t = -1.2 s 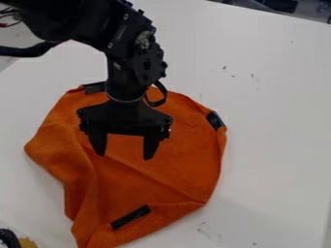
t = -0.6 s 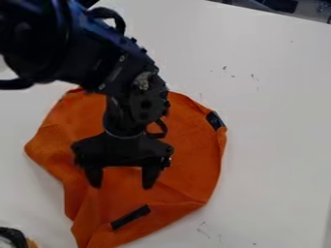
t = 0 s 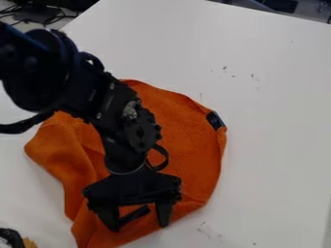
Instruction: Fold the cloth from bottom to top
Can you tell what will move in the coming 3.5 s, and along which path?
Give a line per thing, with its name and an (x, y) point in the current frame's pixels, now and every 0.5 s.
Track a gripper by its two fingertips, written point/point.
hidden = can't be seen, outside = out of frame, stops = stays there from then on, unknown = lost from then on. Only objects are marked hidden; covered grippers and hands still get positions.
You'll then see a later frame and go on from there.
orange cloth: (129, 154) (128, 155) (124, 153) (119, 134) (122, 122) (125, 115) (123, 115) (121, 115)
black robot gripper: (115, 231)/(163, 227) (118, 231)/(154, 228) (127, 203)/(146, 202) (143, 128)/(153, 130) (149, 105)/(157, 108) (151, 98)/(160, 102) (145, 81)/(168, 90) (141, 63)/(174, 78)

